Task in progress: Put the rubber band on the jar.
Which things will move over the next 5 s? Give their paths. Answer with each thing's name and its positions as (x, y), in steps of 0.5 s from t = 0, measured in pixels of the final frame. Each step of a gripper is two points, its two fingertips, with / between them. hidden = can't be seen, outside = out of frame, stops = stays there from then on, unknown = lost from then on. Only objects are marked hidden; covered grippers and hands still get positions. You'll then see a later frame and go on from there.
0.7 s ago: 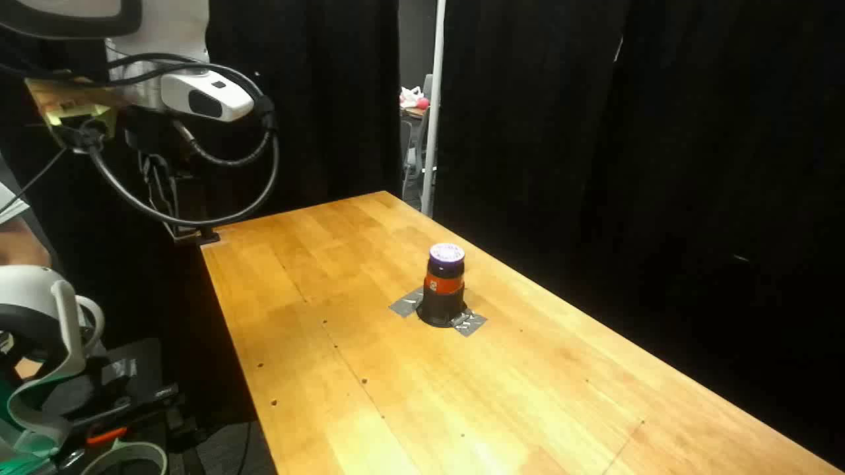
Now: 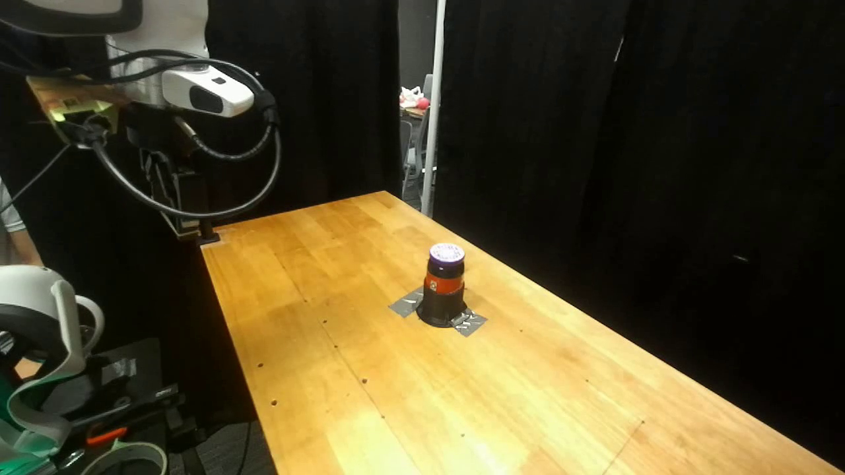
thin rubber band: (181, 232) (293, 220) (405, 207) (440, 233) (456, 253) (452, 262) (445, 266) (439, 270) (435, 270) (432, 267) (441, 264)
gripper: (192, 235)/(168, 205) (305, 194)/(282, 178) (415, 213)/(394, 197) (460, 244)/(441, 225) (469, 264)/(451, 244) (464, 275)/(449, 253) (451, 271)/(436, 248) (429, 285)/(416, 259) (410, 282)/(404, 268) (401, 270)/(401, 269) (425, 265)/(424, 263)

